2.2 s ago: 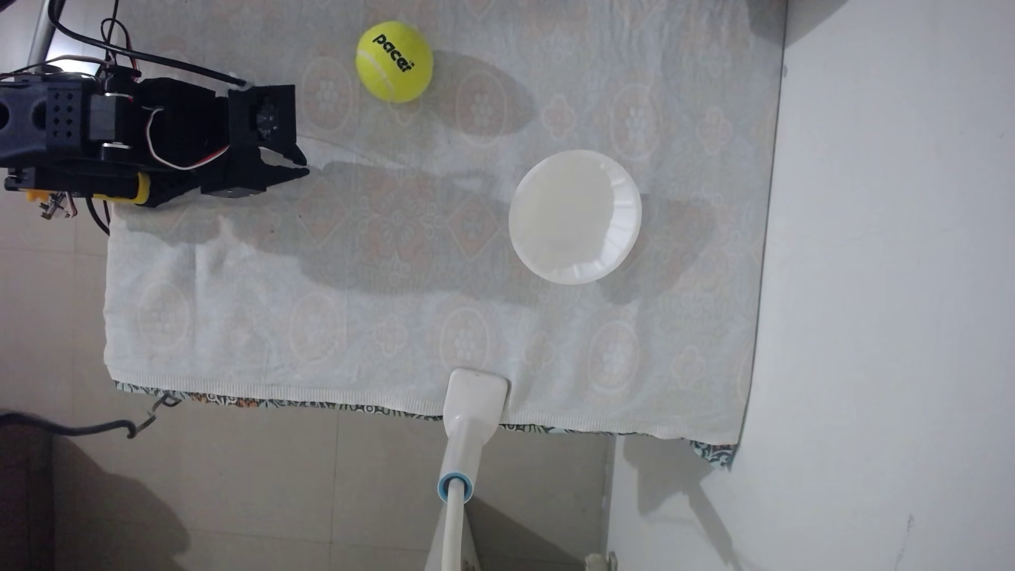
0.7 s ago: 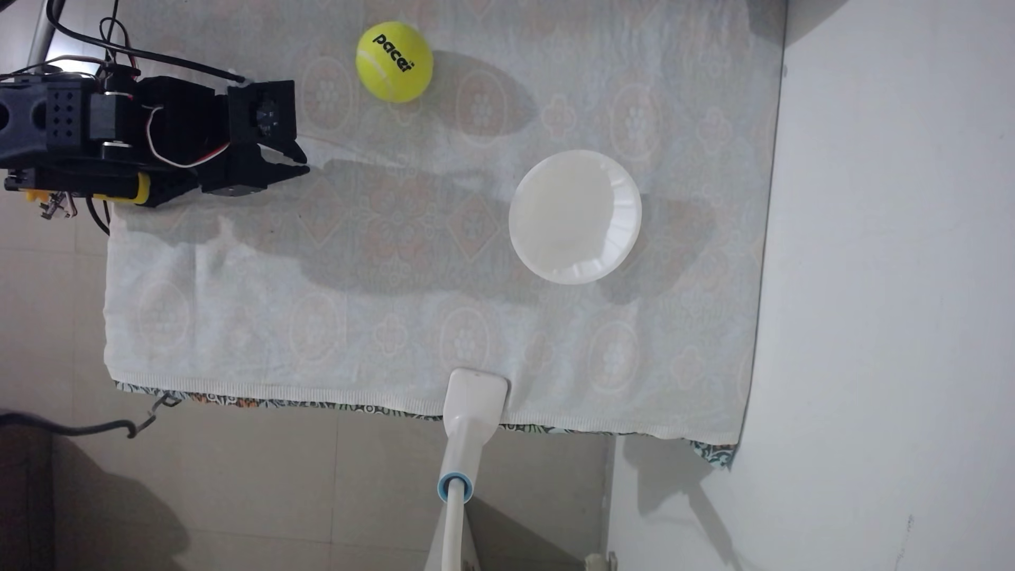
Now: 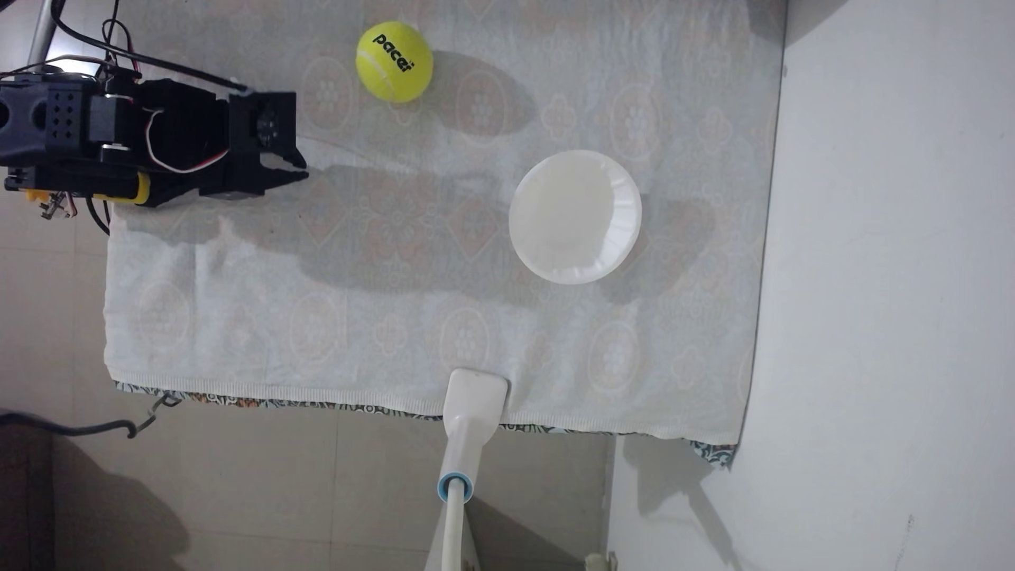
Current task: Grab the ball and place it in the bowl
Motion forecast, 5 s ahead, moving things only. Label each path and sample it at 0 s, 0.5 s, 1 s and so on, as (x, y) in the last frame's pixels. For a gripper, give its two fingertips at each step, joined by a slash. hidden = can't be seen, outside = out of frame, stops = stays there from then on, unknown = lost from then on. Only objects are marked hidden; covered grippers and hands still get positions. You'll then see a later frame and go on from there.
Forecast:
black robot gripper: (306, 167)/(309, 174) (304, 158)/(308, 166) (304, 141)/(308, 149) (303, 127)/(306, 136) (301, 112)/(306, 120) (302, 97)/(307, 105) (308, 79)/(314, 89) (322, 66)/(328, 82) (347, 32)/(348, 65) (381, 2)/(362, 60) (405, 4)/(382, 66)

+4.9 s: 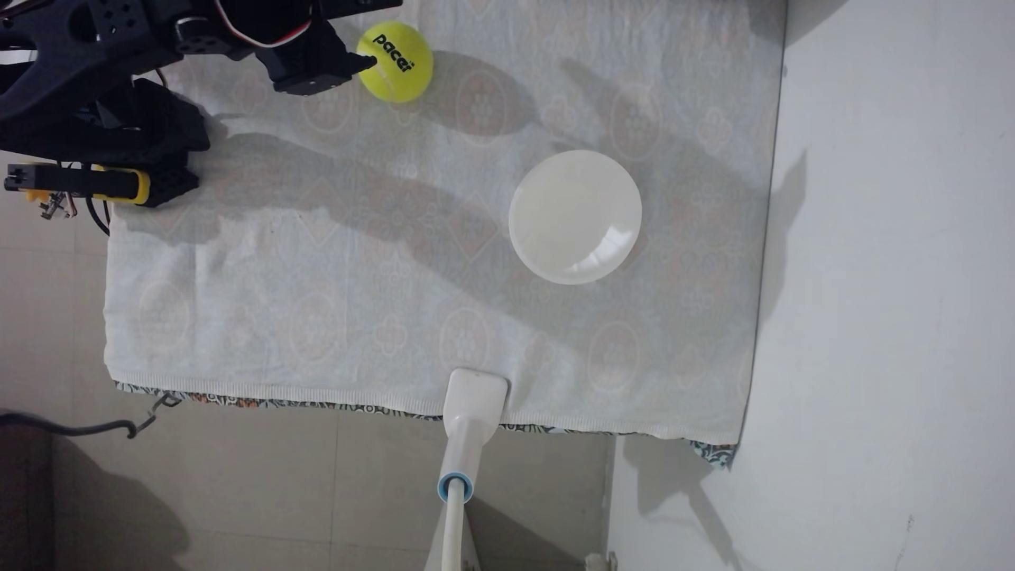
yellow tennis ball: (395, 62) (395, 62) (395, 62) (397, 66) (399, 68) (396, 67) (398, 67) (405, 68) (446, 104) (496, 148) (546, 192)
black robot gripper: (403, 2)/(377, 60) (416, 13)/(398, 89) (414, 24)/(406, 108) (414, 28)/(412, 110) (414, 30)/(418, 110) (408, 27)/(417, 108) (405, 25)/(419, 107) (406, 23)/(428, 110) (451, 56)/(465, 148) (507, 98)/(508, 195) (563, 140)/(552, 241)

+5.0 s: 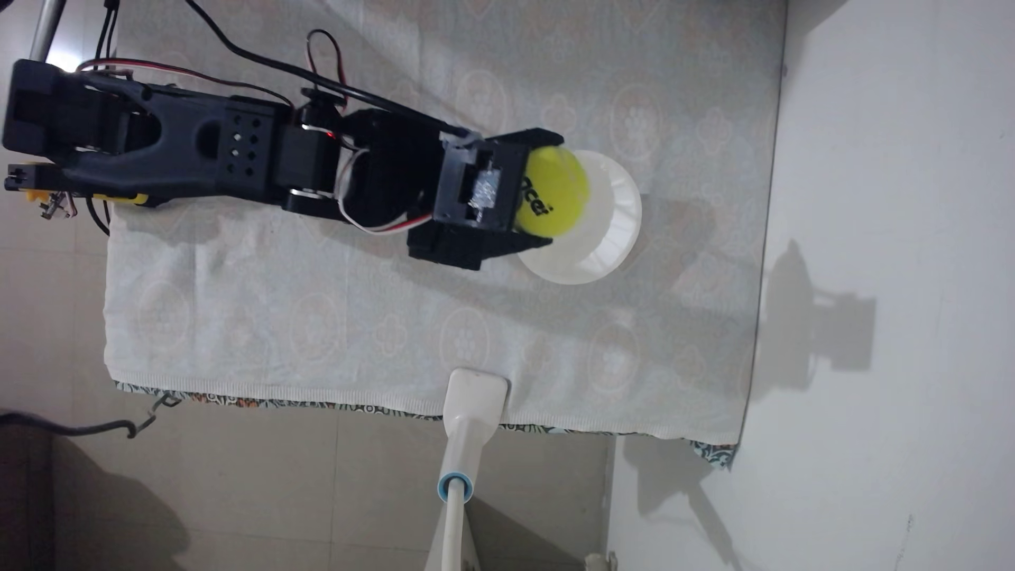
yellow tennis ball: (546, 192) (557, 204) (569, 216) (570, 216) (566, 210) (548, 199) (543, 193) stops
white bowl: (574, 217) (574, 217) (574, 217) (575, 218) (571, 216) (548, 200) stops
black robot gripper: (563, 140)/(552, 241) (577, 156)/(561, 252) (590, 173)/(569, 263) (591, 174)/(571, 262) (587, 166)/(570, 258) (580, 140)/(564, 254) (586, 130)/(563, 253) (588, 128)/(568, 247) (562, 161)/(545, 244) (490, 172)/(482, 214) (413, 149)/(415, 168)

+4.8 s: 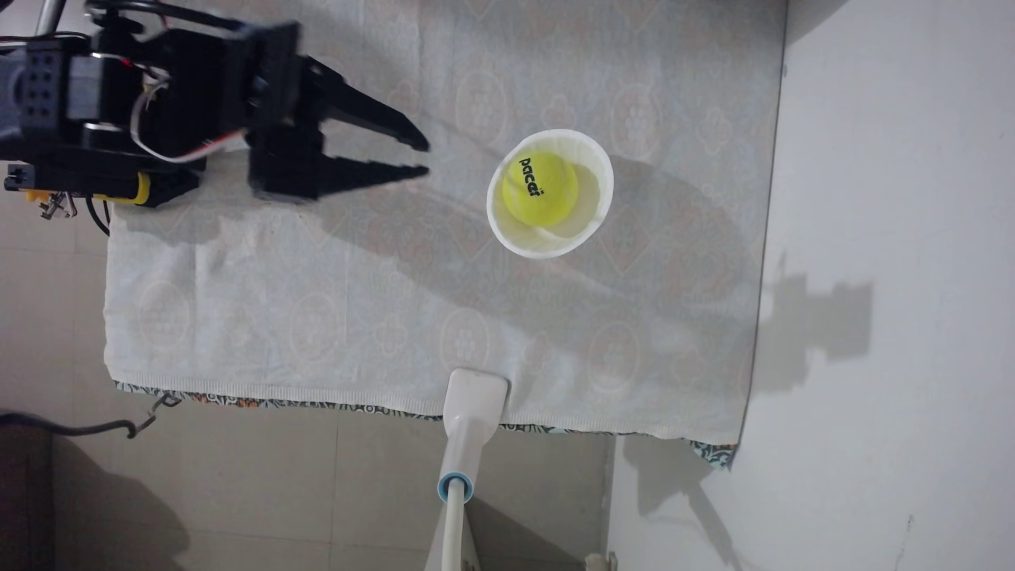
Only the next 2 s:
black robot gripper: (428, 149)/(430, 171) (390, 148)/(393, 163) (361, 148)/(365, 159) (347, 149)/(350, 159) (332, 150)/(336, 160)

